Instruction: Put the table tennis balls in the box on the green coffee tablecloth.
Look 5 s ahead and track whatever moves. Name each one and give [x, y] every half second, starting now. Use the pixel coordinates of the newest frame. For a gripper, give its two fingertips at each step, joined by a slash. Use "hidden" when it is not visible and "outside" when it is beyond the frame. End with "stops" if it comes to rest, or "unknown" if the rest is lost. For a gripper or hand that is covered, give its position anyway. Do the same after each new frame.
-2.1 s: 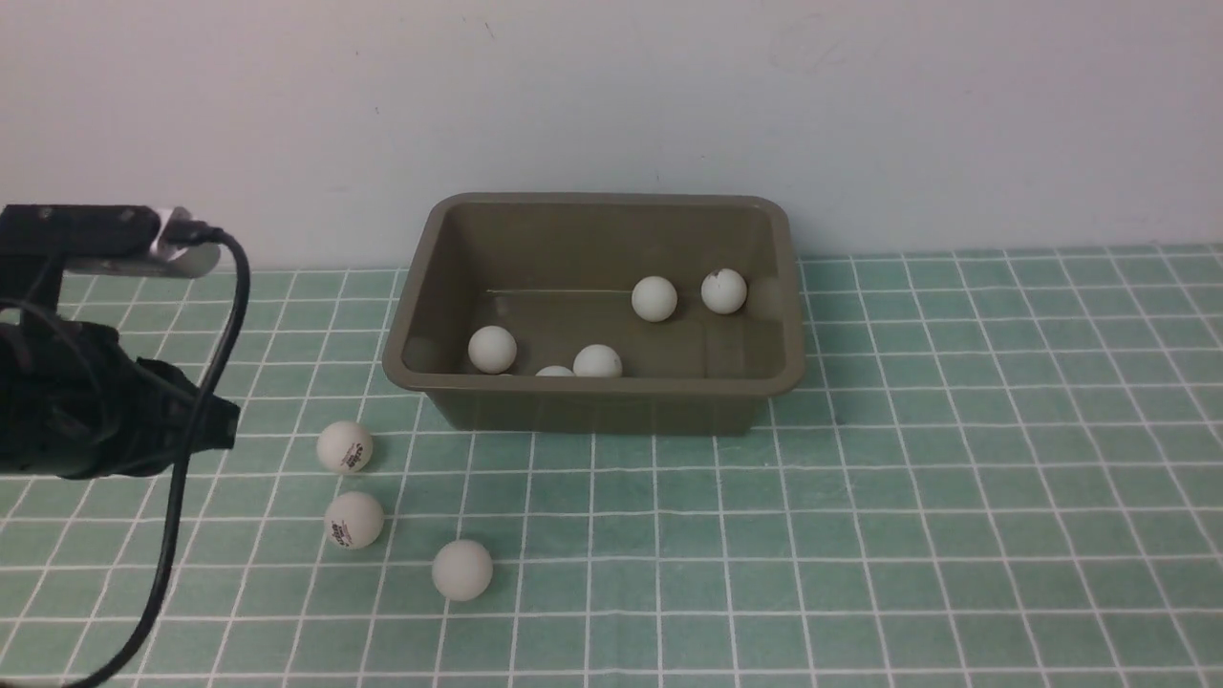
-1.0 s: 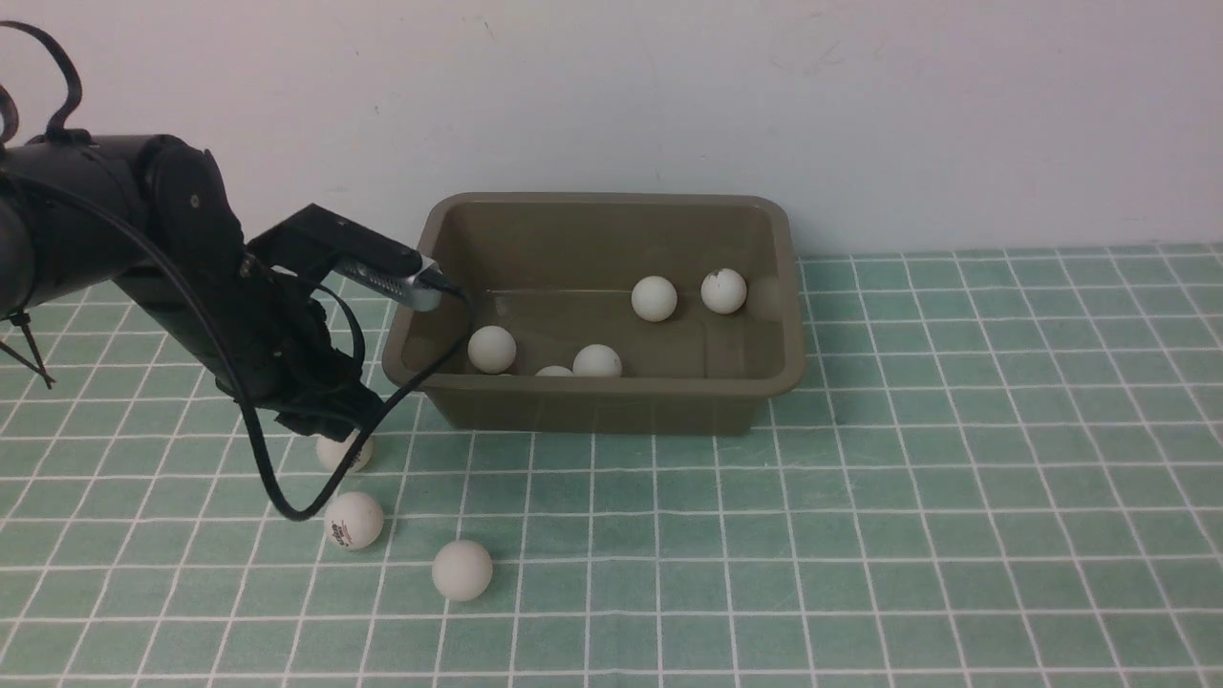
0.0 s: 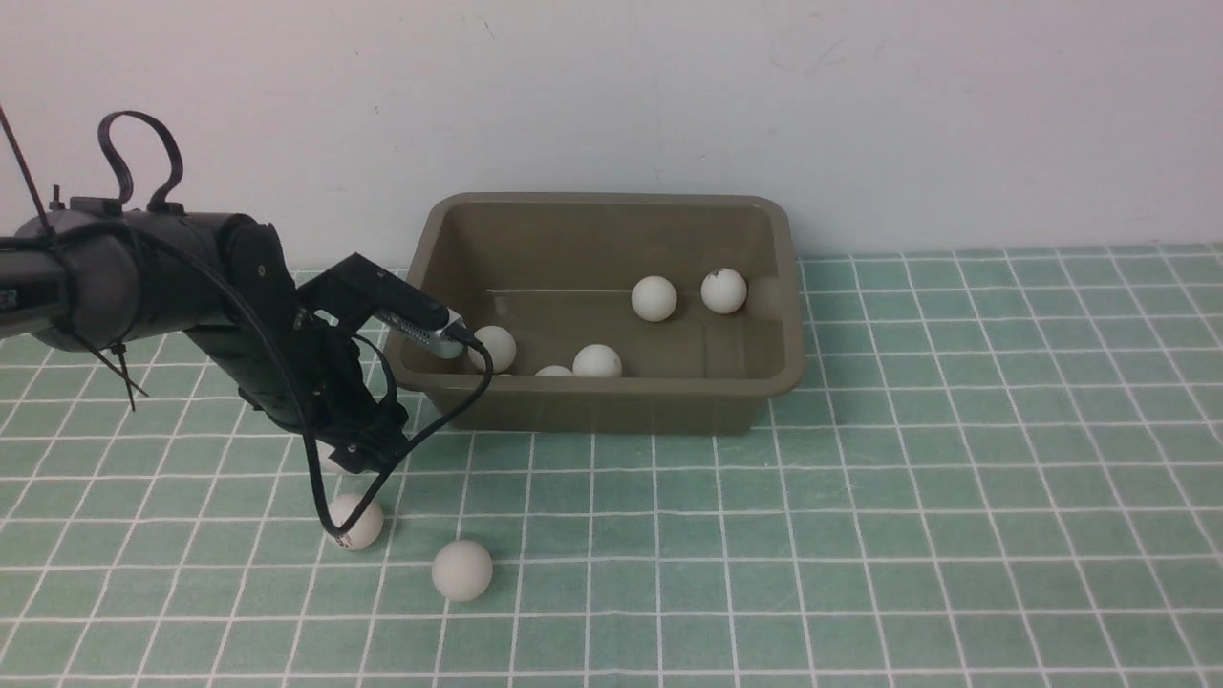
white table tennis ball: [354, 520] [354, 520] [354, 520] [354, 520] [354, 520] [354, 520] [354, 520] [354, 520] [354, 520] [308, 491] [250, 486]
white table tennis ball: [491, 348] [491, 348] [491, 348] [491, 348] [502, 344] [559, 326] [615, 308] [640, 327] [663, 348] [676, 352] [669, 343]
black robot gripper: [388, 453]/[338, 462] [367, 450]/[316, 459] [339, 425]/[288, 434] [421, 344]/[374, 352] [519, 301]/[475, 314] [496, 326]/[449, 344] [474, 352]/[424, 375] [401, 518]/[334, 533] [392, 514]/[329, 529] [409, 508]/[352, 524] [319, 469]/[257, 489]

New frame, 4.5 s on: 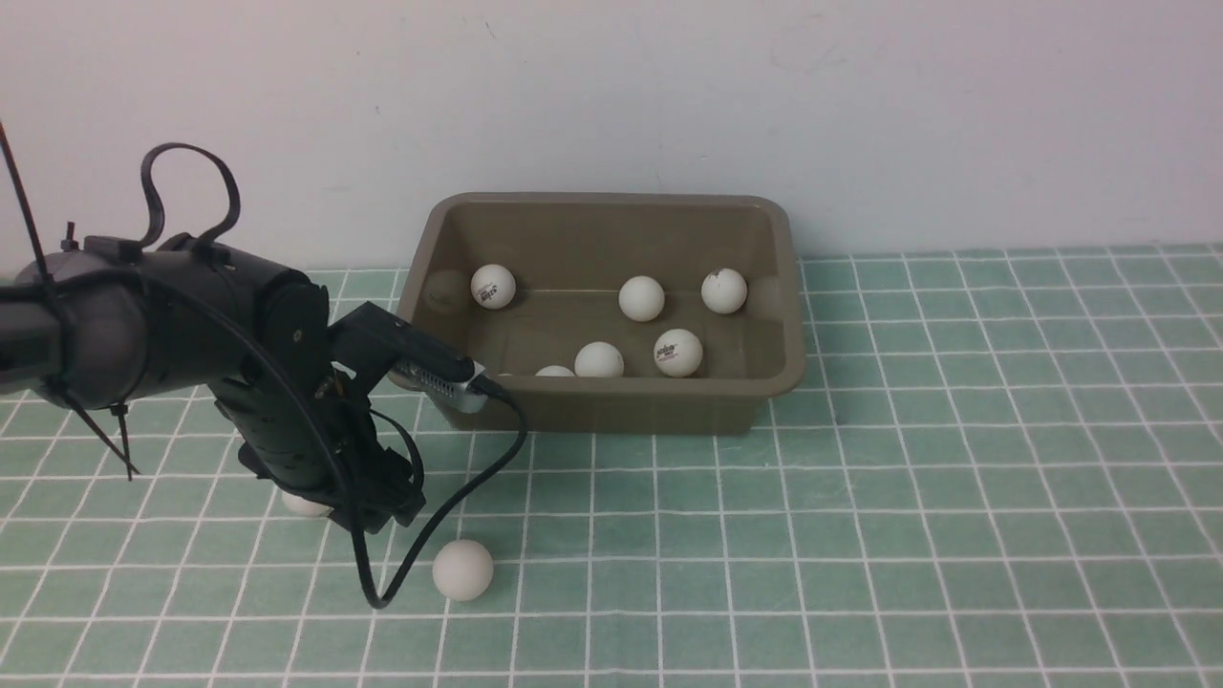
white table tennis ball: [308, 491] [250, 486] [203, 480] [183, 474] [208, 447] [304, 341] [399, 235] [471, 242] [538, 278] [597, 309] [627, 321]
white table tennis ball: [676, 352] [669, 343] [660, 338] [654, 338] [654, 338] [654, 338] [654, 338] [654, 338] [654, 338] [656, 340] [669, 346]
black robot gripper: [409, 508]/[352, 524] [319, 469]/[257, 489] [233, 443]/[177, 470] [214, 451]/[159, 470] [242, 435]/[185, 447] [335, 328]/[281, 338] [429, 220]/[376, 230] [459, 227]/[407, 239] [474, 262]/[421, 278] [484, 333]/[431, 352] [484, 512]/[431, 529]

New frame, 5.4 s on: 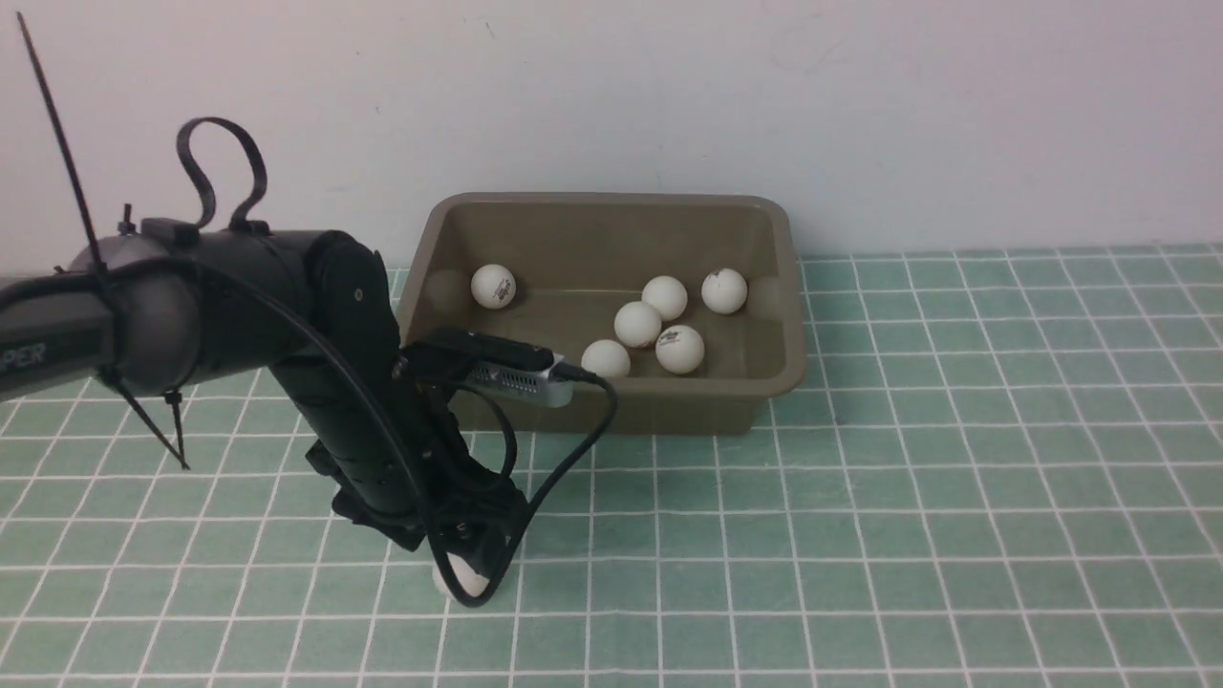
white table tennis ball: [462, 570] [462, 570] [487, 485] [535, 323] hidden [501, 315] [489, 337] [476, 365] stops
black robot gripper: [503, 556]/[436, 556] [503, 570]/[432, 571] [520, 484]/[457, 482] [566, 321]/[509, 322] [595, 280]/[544, 287] [601, 293]/[546, 306] [571, 227]/[518, 248] outside outside [145, 394]/[124, 380] outside

